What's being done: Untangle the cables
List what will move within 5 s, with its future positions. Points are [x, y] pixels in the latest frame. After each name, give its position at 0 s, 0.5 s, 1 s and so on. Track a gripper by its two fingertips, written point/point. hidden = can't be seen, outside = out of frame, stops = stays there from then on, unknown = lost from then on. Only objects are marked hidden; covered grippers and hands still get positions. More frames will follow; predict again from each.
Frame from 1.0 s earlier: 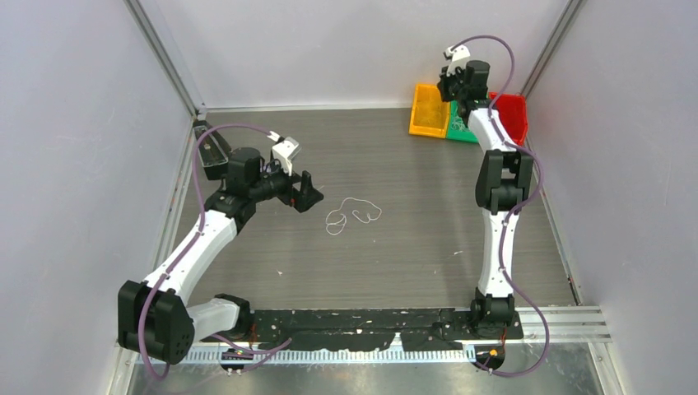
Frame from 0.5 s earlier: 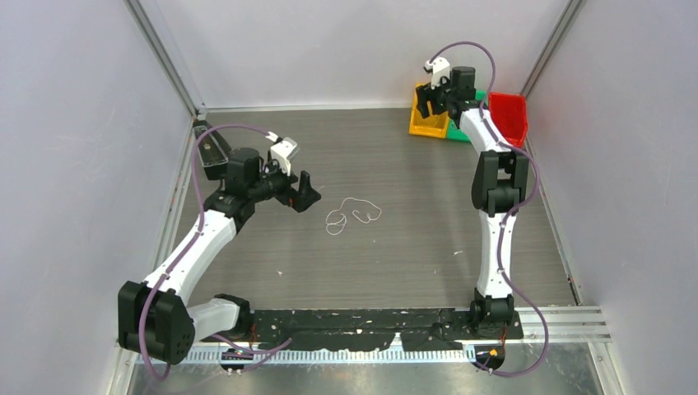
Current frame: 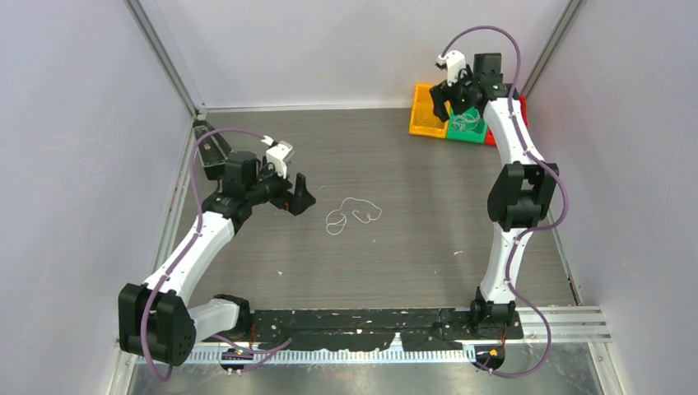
thin white cable: [351, 215] [351, 215] [351, 215] [354, 213] [368, 199] [369, 188] [355, 215] [354, 222] [349, 219] [351, 219] [357, 205]
robot's left gripper: [292, 186]/[315, 199] [308, 216]/[323, 220] [334, 223]/[348, 225] [347, 216]/[356, 218] [305, 197]/[306, 197] [333, 204]/[334, 204] [349, 220]/[350, 220] [346, 225]/[347, 225] [344, 225]/[344, 225] [342, 224]/[343, 224] [316, 183]/[333, 202]
robot's right gripper: [433, 113]/[454, 98] [371, 212]/[380, 200] [372, 218]/[383, 211] [376, 212]/[383, 209] [416, 201]/[417, 200] [398, 173]/[399, 172] [361, 205]/[362, 204] [356, 219]/[363, 213] [345, 216]/[354, 207] [349, 214]/[350, 213] [357, 196]/[357, 195]

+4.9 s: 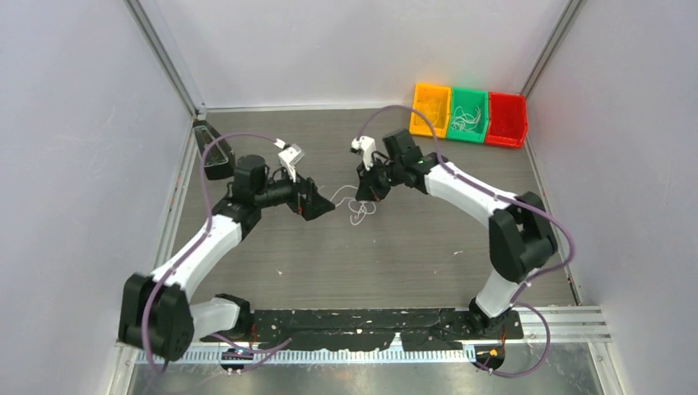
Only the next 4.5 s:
thin white cable: [358, 205] [353, 202] [352, 186] [348, 165] [348, 159] [372, 149] [429, 118] [460, 112] [466, 117] [466, 117]
robot's left gripper: [318, 189]/[335, 205] [337, 176]/[352, 206] [356, 175]/[372, 199] [358, 163]/[379, 183] [360, 162]/[361, 163] [352, 170]/[371, 189] [334, 179]/[351, 206] [322, 180]/[343, 201] [311, 177]/[334, 195] [307, 179]/[331, 195]
robot's right gripper: [357, 199]/[357, 198] [355, 195]/[356, 194] [343, 171]/[344, 170] [343, 156]/[344, 156] [349, 151]/[350, 151] [366, 147]/[367, 147] [425, 111]/[426, 110] [485, 88]/[486, 88] [472, 105]/[481, 105] [465, 90]/[495, 86]

